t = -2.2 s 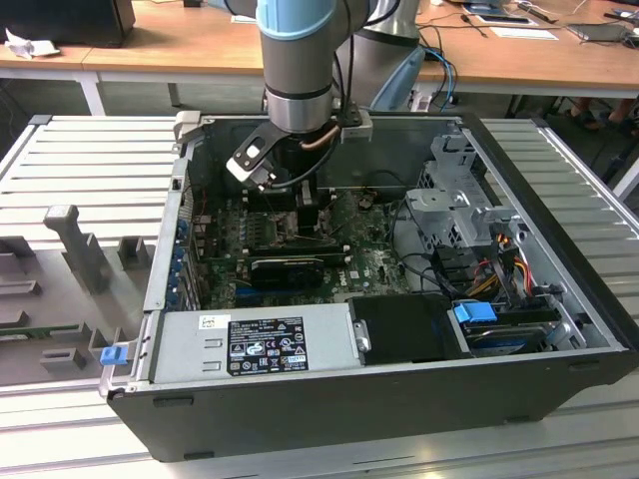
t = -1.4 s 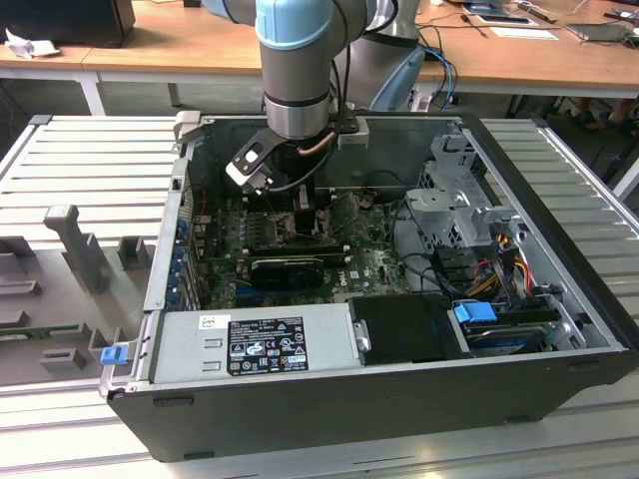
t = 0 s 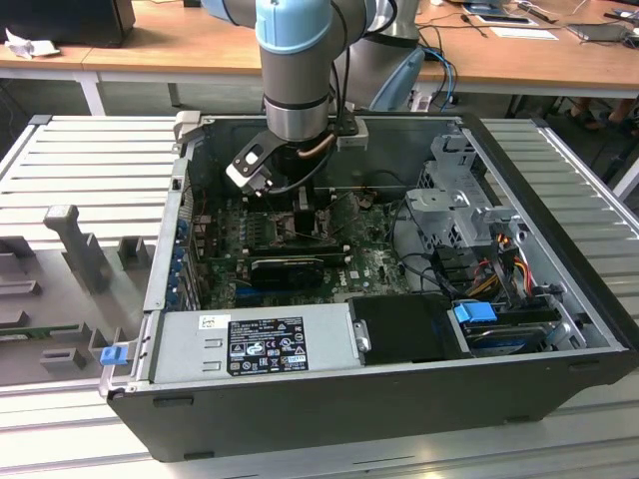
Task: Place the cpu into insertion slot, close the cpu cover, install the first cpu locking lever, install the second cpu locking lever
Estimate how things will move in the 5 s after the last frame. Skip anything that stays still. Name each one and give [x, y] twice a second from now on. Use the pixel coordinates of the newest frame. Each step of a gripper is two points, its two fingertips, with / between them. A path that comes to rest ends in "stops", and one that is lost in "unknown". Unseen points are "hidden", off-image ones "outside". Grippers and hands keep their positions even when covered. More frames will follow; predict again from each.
gripper: [304, 240]/[301, 217] [304, 239]/[301, 216] [304, 237]/[301, 214] [304, 232]/[302, 209] [304, 223]/[303, 215] [303, 219]/[303, 218] [304, 217]/[304, 217] [304, 216]/[304, 216] [308, 216]/[308, 216] [309, 212]/[309, 212] [311, 210]/[311, 210]

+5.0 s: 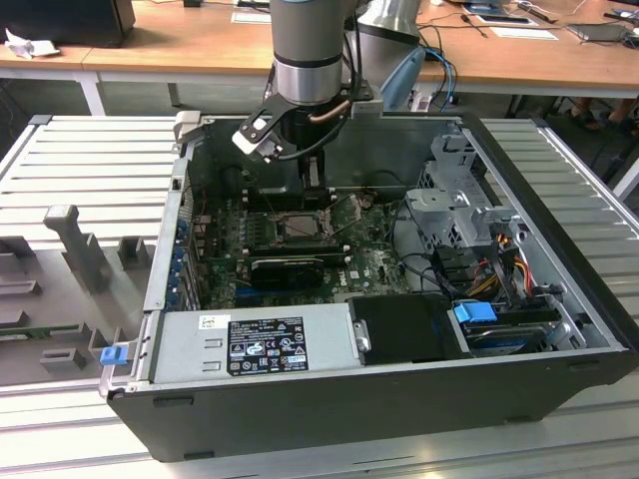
gripper: [311, 210]/[311, 210] [314, 207]/[314, 207] [316, 205]/[316, 205] [316, 203]/[316, 202] [317, 200]/[317, 200] [321, 198]/[321, 198] [329, 198]/[329, 198] [334, 198]/[334, 197] [339, 198]/[339, 197] [343, 198]/[343, 197] [348, 197]/[348, 197]

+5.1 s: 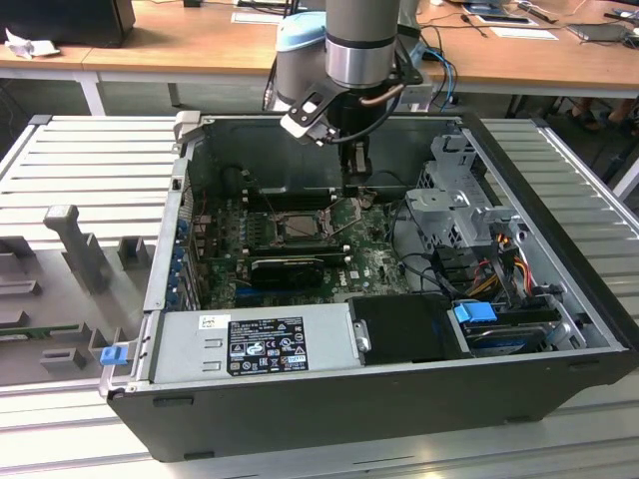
gripper: [350, 197]/[350, 197] [354, 197]/[354, 197] [360, 197]/[360, 197] [364, 197]/[364, 197] [370, 197]/[370, 196] [373, 197]/[373, 197] [372, 204]/[372, 204] [374, 208]/[374, 208] [374, 211]/[374, 211] [369, 209]/[369, 209] [367, 209]/[367, 209]

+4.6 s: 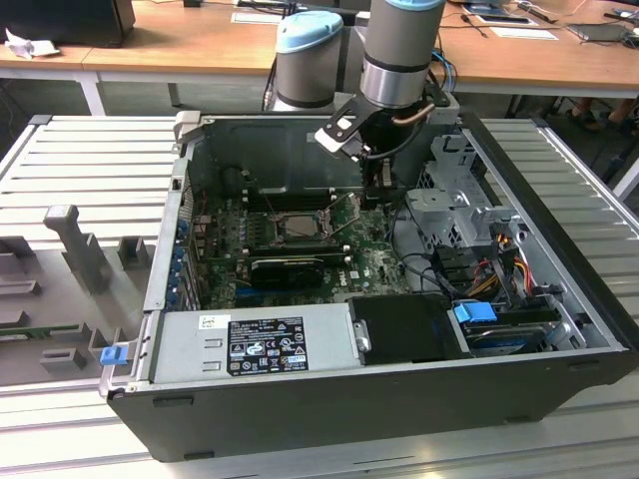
metal CPU socket cover: [341, 214] [341, 213] [340, 213] [339, 212] [337, 212] [335, 211] [332, 210] [328, 210] [323, 210] [310, 220] [303, 226]
gripper: [368, 209]/[368, 209] [366, 209]/[366, 209] [365, 209]/[365, 209] [363, 209]/[363, 209] [360, 209]/[360, 209] [355, 209]/[355, 209] [350, 209]/[350, 209] [345, 209]/[345, 209] [337, 210]/[337, 209] [325, 212]/[325, 211] [321, 214]/[321, 214]

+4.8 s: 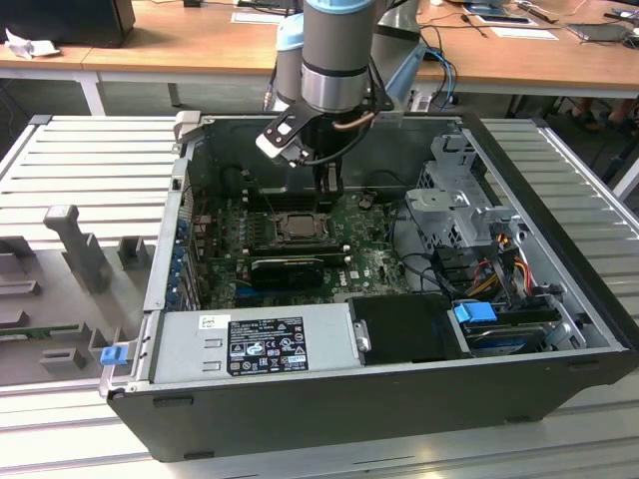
gripper: [323, 213]/[323, 213] [320, 216]/[320, 215] [318, 221]/[317, 221] [307, 221]/[307, 221] [304, 221]/[304, 221] [302, 222]/[302, 221] [302, 222]/[302, 221] [302, 220]/[302, 220] [302, 218]/[302, 218] [302, 214]/[302, 213] [302, 211]/[302, 211]

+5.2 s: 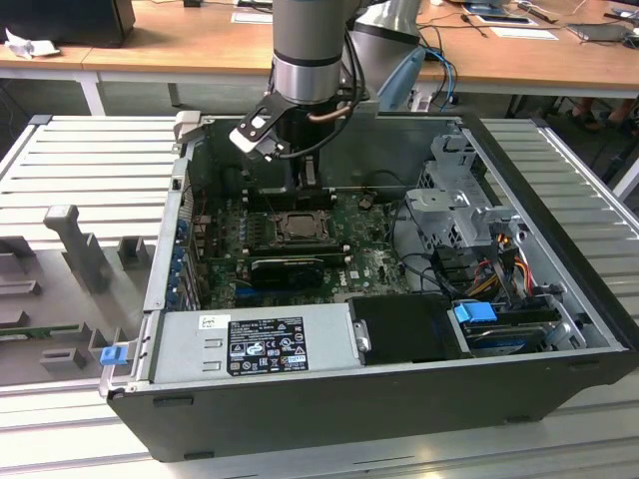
gripper: [302, 209]/[302, 209] [303, 201]/[303, 201] [303, 195]/[303, 195] stops

